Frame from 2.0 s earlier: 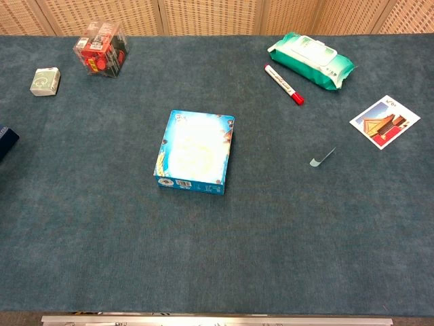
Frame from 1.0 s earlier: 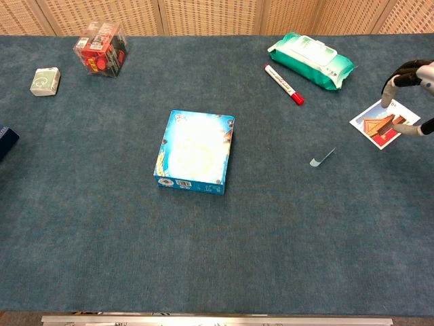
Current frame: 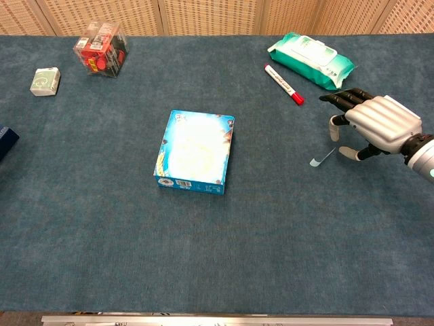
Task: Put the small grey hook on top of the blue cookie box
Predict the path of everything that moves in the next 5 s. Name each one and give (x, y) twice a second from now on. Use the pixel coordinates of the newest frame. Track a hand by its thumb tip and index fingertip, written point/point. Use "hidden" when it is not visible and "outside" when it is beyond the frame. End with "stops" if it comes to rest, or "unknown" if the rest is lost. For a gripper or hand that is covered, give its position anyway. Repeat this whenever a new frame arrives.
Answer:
small grey hook: (321, 158) (321, 158) (321, 158) (321, 158) (323, 157) (319, 152) (319, 147) (309, 117) (270, 103) (236, 114) (222, 115)
right robot hand: (340, 149)/(335, 140) (333, 157)/(328, 147) (330, 157)/(325, 149) (332, 152)/(328, 148) (335, 151)/(332, 149) (333, 147)/(330, 146) (332, 139)/(329, 138) (323, 107)/(320, 106) (282, 89)/(279, 88) (243, 100)/(241, 99) (228, 103)/(224, 103)

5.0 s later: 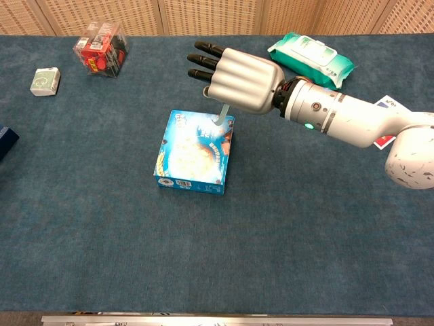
small grey hook: (222, 115) (212, 117) (206, 133) (193, 135) stops
left robot hand: outside outside outside outside outside outside (33, 116)/(57, 75) (70, 104)/(105, 82) (111, 102)/(146, 104) (143, 118)/(173, 123) (155, 124)/(181, 130)
right robot hand: (228, 103)/(224, 103) (217, 107)/(214, 106) (210, 124)/(206, 124) (206, 125)/(194, 128) (214, 101)/(197, 98) (264, 70)/(243, 58) (332, 49)/(312, 32) (366, 31)/(347, 12) (367, 49)/(348, 32) (367, 66)/(350, 49) (372, 69)/(355, 53)

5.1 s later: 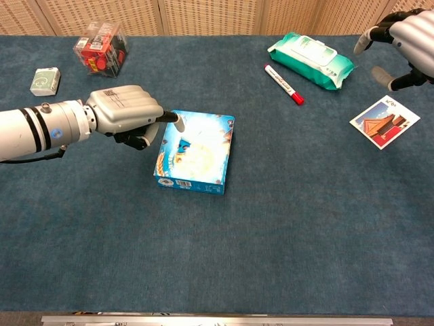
left robot hand: (157, 124)/(182, 130) (161, 128)/(185, 134) (161, 131)/(184, 137) (159, 136)/(183, 142) (158, 139)/(182, 144) (155, 141)/(180, 145) (162, 144)/(187, 149) (158, 145)/(184, 151) (156, 145)/(181, 150) (154, 143)/(180, 149) (156, 147)/(182, 151)
right robot hand: (374, 69)/(357, 53) (378, 68)/(361, 51) (381, 65)/(364, 50) (383, 63)/(366, 46) (384, 61)/(368, 45) (385, 60)/(369, 43) (389, 60)/(373, 42) stops

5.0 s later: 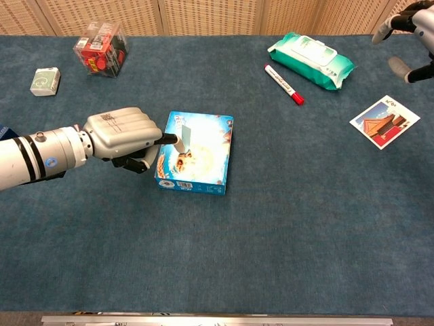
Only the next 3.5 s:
left robot hand: (156, 147)/(182, 151) (158, 146)/(183, 152) (159, 143)/(184, 149) (161, 143)/(185, 149) (163, 142)/(188, 148) (159, 137)/(184, 142) (112, 110)/(140, 108) (47, 81)/(63, 64)
right robot hand: (391, 60)/(374, 42) (394, 59)/(378, 41) (394, 59)/(378, 42) (398, 60)/(382, 42) (401, 59)/(385, 41) (407, 58)/(391, 39) (421, 53)/(409, 31) (431, 46)/(433, 19)

